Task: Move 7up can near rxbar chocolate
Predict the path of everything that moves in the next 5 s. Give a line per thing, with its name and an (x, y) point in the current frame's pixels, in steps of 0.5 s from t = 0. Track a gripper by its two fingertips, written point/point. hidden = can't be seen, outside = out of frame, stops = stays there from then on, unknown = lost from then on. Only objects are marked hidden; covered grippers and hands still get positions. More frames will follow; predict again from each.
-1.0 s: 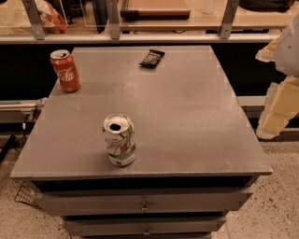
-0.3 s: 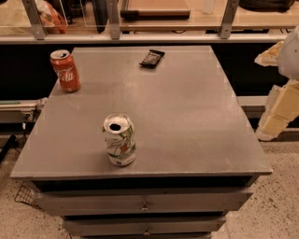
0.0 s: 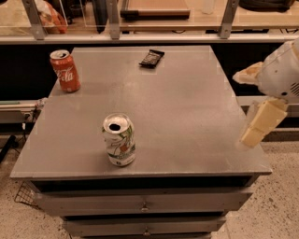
white and green 7up can: (120, 140) (120, 140) (120, 140) (120, 140) (120, 140) (121, 138) (124, 132) (127, 126) (143, 105) (148, 94) (146, 89)
robot gripper: (240, 146)/(234, 78) (206, 156)/(203, 91) (173, 158)/(175, 95) (147, 159)/(154, 99) (130, 162)/(141, 102) (118, 160)/(132, 104) (118, 149)/(131, 104) (117, 137)/(130, 105) (131, 113)/(145, 84) (136, 103)/(150, 73) (134, 98)/(148, 69)

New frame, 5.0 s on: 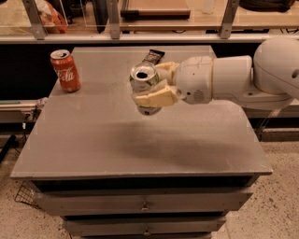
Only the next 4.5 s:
white and green 7up can: (146, 89) (149, 61) (153, 32) (163, 29) (167, 34) (168, 43) (168, 48) (167, 50) stops
robot gripper: (134, 98)/(148, 69) (137, 69)/(151, 43) (143, 40)/(156, 17) (151, 35)/(166, 15) (155, 38)/(170, 22) (157, 46)/(171, 32) (156, 50)/(171, 39) (156, 52)/(171, 42) (147, 59)/(182, 40) (151, 60)/(188, 37)

